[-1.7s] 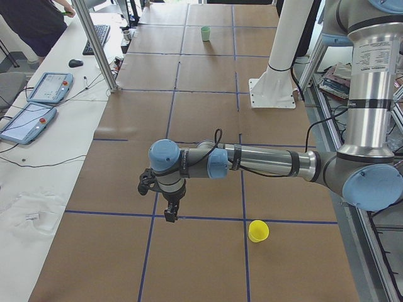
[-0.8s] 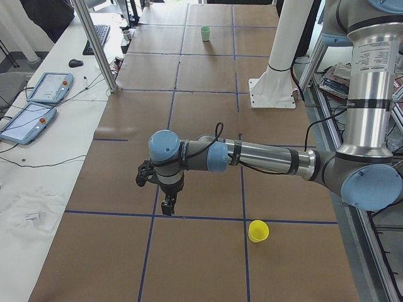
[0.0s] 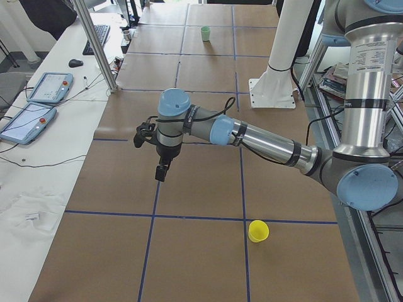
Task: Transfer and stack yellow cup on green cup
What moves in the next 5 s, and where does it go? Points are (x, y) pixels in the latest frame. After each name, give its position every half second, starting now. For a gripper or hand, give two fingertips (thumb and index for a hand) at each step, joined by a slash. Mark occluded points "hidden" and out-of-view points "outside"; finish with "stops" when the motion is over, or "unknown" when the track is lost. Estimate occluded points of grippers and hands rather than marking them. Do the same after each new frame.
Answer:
robot's left gripper: (162, 180)/(170, 161) (169, 180)/(172, 163) (182, 186)/(179, 171) (200, 198)/(191, 185) (216, 211)/(201, 200) (236, 211)/(216, 205) (252, 200)/(231, 198) (257, 206)/(237, 205) (257, 210)/(237, 208) (259, 216)/(239, 215) (264, 226)/(244, 224)

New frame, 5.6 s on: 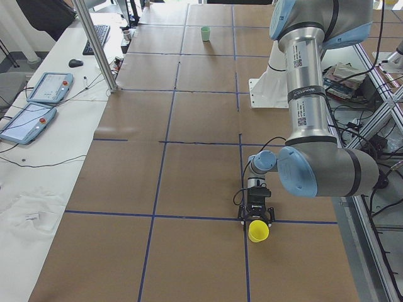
yellow cup: (258, 231) (259, 233) (259, 235) (259, 236) (253, 241) (246, 245) (232, 249) (198, 250) (164, 250) (133, 239) (117, 186)
robot's left gripper: (266, 234)/(245, 232) (267, 239)/(246, 237) (268, 243)/(247, 241) (267, 248)/(248, 245) (268, 253)/(251, 251) (267, 259)/(248, 257) (243, 264)/(224, 258) (214, 272)/(197, 263) (167, 278)/(155, 264) (129, 250)/(125, 233) (106, 196)/(108, 179)

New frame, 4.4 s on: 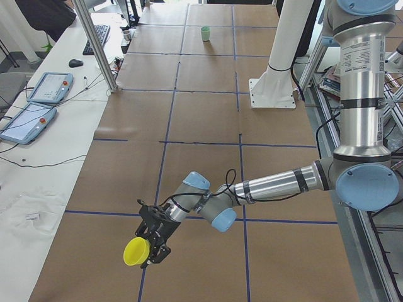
yellow cup: (137, 251) (121, 198) (104, 145) (111, 112) (130, 90) (150, 69) (161, 63) (171, 61) (174, 61) stops
robot's left gripper: (135, 260)/(128, 244) (111, 209)/(112, 192) (95, 160)/(100, 145) (104, 110)/(112, 99) (130, 91)/(135, 83) (148, 74)/(152, 68) (158, 67)/(160, 60) (167, 71)/(169, 64) (171, 70)/(172, 64) stops
robot's right gripper: (210, 4)/outside (210, 4)/outside (210, 4)/outside (208, 4)/outside (204, 5)/(202, 1) (194, 11)/(193, 7) (184, 22)/(184, 17) (171, 28)/(173, 23) (163, 36)/(166, 31) (162, 46)/(165, 40) (166, 53)/(169, 46)

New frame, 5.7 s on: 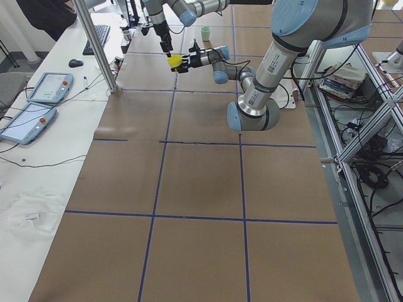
yellow cup: (175, 61) (175, 61) (175, 61) (175, 61) (175, 61) (175, 61) (176, 61) (168, 50) (160, 39) (155, 28) (162, 20)
human hand on the left: outside outside outside outside outside outside (66, 14)/(65, 18) (49, 23)/(49, 26) (31, 32)/(30, 36) (16, 39)/(16, 43) outside
robot's left gripper: (171, 71)/(173, 64) (171, 71)/(173, 64) (171, 71)/(173, 64) (171, 70)/(173, 64) (171, 70)/(173, 64) (171, 70)/(173, 64) (172, 71)/(174, 63) (172, 73)/(174, 65) (172, 74)/(175, 66) (172, 73)/(175, 66) (161, 72)/(165, 65)
robot's right gripper: (169, 58)/(171, 52) (172, 61)/(173, 55) (176, 60)/(176, 55) (176, 60)/(176, 56) (176, 60)/(176, 56) (176, 59)/(176, 57) (176, 58)/(176, 58) (175, 56)/(175, 55) (163, 37)/(163, 37) (152, 19)/(152, 19) (161, 16)/(161, 16)

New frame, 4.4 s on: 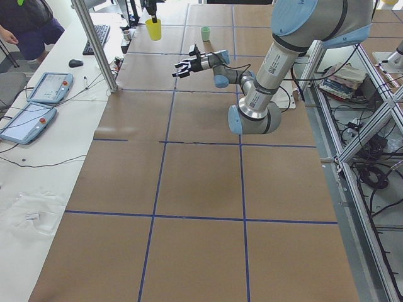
yellow cup: (154, 30) (161, 22) (171, 15) (182, 12) (190, 14) (199, 17) (203, 20) (204, 22) (204, 26) (205, 29) (205, 31)
human hand on the left: (16, 39)/(16, 43) outside outside (8, 33)/(11, 38) (18, 29)/(22, 33) (27, 24)/(32, 27) (33, 18)/(38, 21) (37, 11)/(41, 14) outside outside outside
robot's left gripper: (172, 75)/(175, 67) (164, 70)/(168, 63) (152, 85)/(158, 77) (151, 100)/(156, 90) (157, 106)/(162, 94) (158, 106)/(164, 94) (159, 105)/(165, 93) (159, 105)/(165, 93) (159, 105)/(166, 93) (159, 107)/(167, 95) (151, 126)/(162, 115)
robot's right gripper: (153, 21)/(153, 21) (158, 16)/(158, 16) (172, 11)/(172, 11) (187, 6)/(187, 6) (199, 8)/(199, 8) (201, 13)/(201, 13) (202, 18)/(202, 18) (203, 20)/(203, 20) (204, 22)/(203, 21) (203, 17)/(201, 12) (206, 6)/(205, 1)

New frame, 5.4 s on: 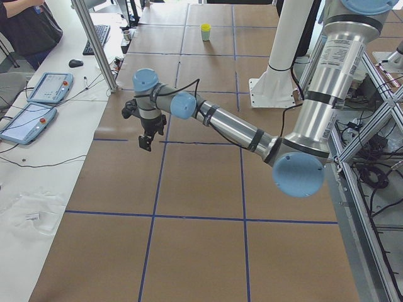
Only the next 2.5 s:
robot's left gripper: (152, 162)/(163, 146) (175, 205)/(182, 185) (182, 214)/(188, 193) stops

